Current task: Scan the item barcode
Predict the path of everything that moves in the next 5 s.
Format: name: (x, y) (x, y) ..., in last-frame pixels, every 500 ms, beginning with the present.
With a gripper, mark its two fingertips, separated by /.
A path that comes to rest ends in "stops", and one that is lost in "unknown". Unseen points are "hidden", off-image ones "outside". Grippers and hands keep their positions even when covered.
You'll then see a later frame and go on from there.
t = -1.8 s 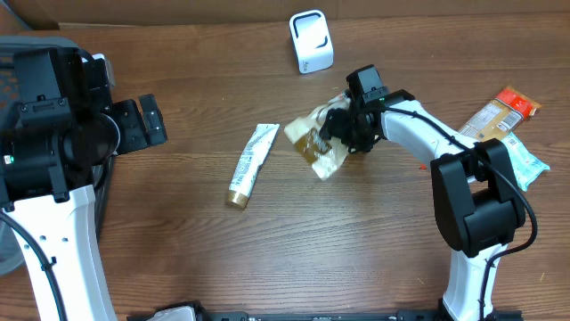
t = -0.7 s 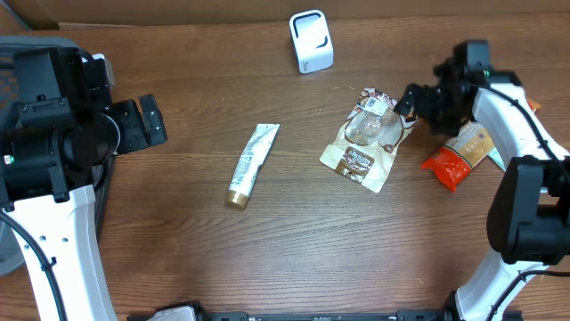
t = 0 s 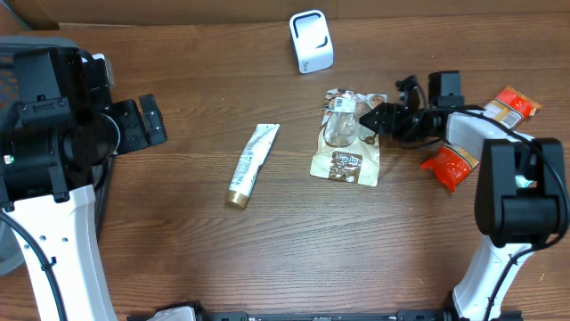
beige and brown snack pouch: (349, 136) (330, 141) (337, 150) (312, 154) (305, 153) (295, 159) (285, 163) (279, 164) (298, 147) (330, 105) (346, 85)
white tube with gold cap: (252, 166) (252, 166) (252, 166) (252, 166) (252, 166) (249, 165) (246, 165) (240, 165) stops
robot's right gripper: (362, 126)/(380, 130) (355, 139)/(357, 139) (364, 149)/(364, 149) (337, 139)/(337, 139) (326, 137)/(326, 137) (313, 152)/(313, 152) (290, 150)/(303, 152) (278, 160)/(282, 160) (299, 148)/(299, 148) (335, 101)/(335, 101) (345, 84)/(345, 84)

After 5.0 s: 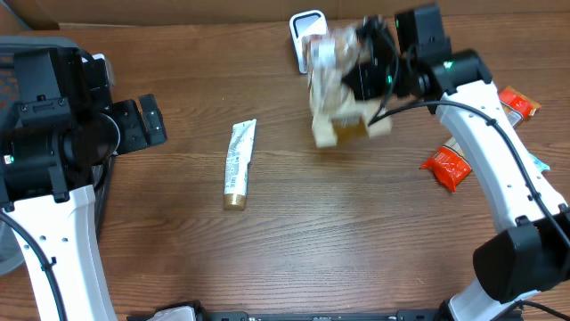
beige and brown snack pouch: (346, 85) hidden (356, 4) (343, 14) (339, 22) (352, 34) (428, 59) (455, 114) (463, 126) stops
robot's right gripper: (345, 84)/(345, 84) outside (352, 5)/(352, 5) (345, 19)/(345, 19) (341, 32)/(341, 32) (336, 30)/(336, 30) (428, 24)/(428, 24) (464, 114)/(464, 114) (488, 130)/(499, 144) (491, 88)/(518, 111) (321, 97)/(357, 100)

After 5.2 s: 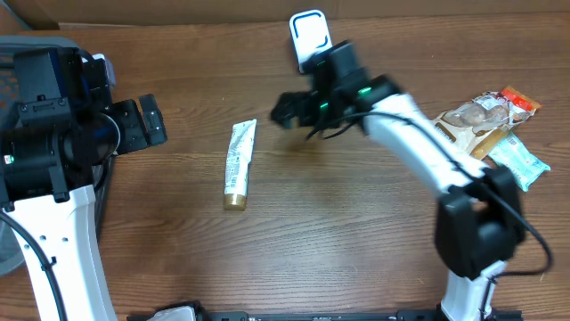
white tube with gold cap: (239, 165) (239, 165) (244, 166) (255, 166) (269, 165) (274, 165) (272, 166) (267, 167) (263, 168) (263, 166) (274, 155)
robot's right gripper: (272, 122)/(306, 119) (226, 162)/(257, 152) (240, 159)/(248, 157) (273, 161)/(295, 155) (252, 161)/(271, 150) (238, 200)/(258, 185) (302, 185)/(329, 175) (295, 152)/(319, 155) (276, 157)/(309, 166) (252, 181)/(278, 184) (269, 173)/(289, 170)

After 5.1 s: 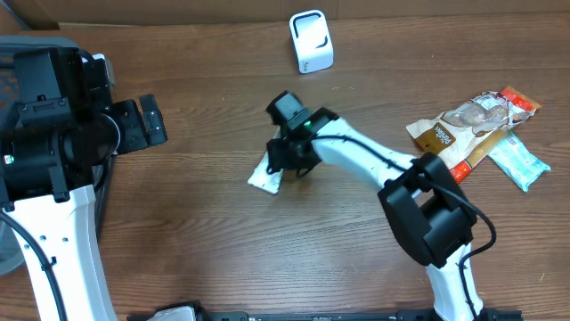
white tube with gold cap: (277, 152) (281, 144) (300, 141) (312, 122) (315, 92) (328, 11) (331, 24) (336, 37) (333, 38) (331, 26) (333, 29)
robot's right gripper: (275, 168)/(295, 163) (280, 159)/(286, 159) (299, 160)/(300, 160) (315, 146)/(315, 146) (318, 120)/(318, 120) (341, 52)/(341, 52) (350, 42)/(350, 42) (356, 51)/(356, 51) (354, 51)/(354, 51) (355, 33)/(355, 33) (354, 38)/(354, 38)

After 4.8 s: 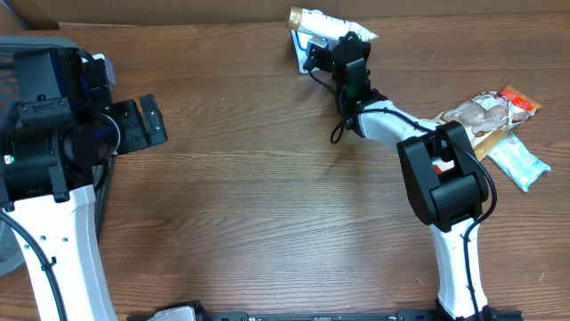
beige and brown snack pouch: (465, 126) (465, 126) (458, 121) (452, 116) (440, 107) stops
white tube with gold cap: (331, 25) (335, 35) (394, 85) (453, 135) (482, 175) (484, 181) stops
robot's right gripper: (354, 36)/(354, 36) (357, 48)/(357, 48) (401, 70)/(401, 70) (466, 155)/(466, 155) (445, 138)/(480, 154) (458, 115)/(517, 113) (461, 124)/(522, 120) (465, 124)/(532, 111) (437, 166)/(495, 152) (424, 177)/(476, 164) (414, 186)/(461, 177)

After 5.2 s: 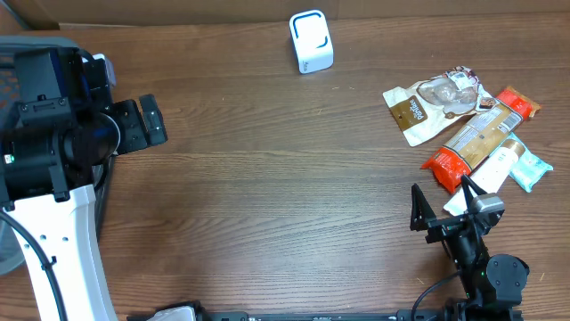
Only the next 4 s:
robot's left gripper: (98, 135)/(155, 117) (98, 135)/(155, 117) (93, 129)/(151, 111) (103, 133)/(162, 122) (155, 174)/(208, 178) (167, 187)/(216, 193) stops

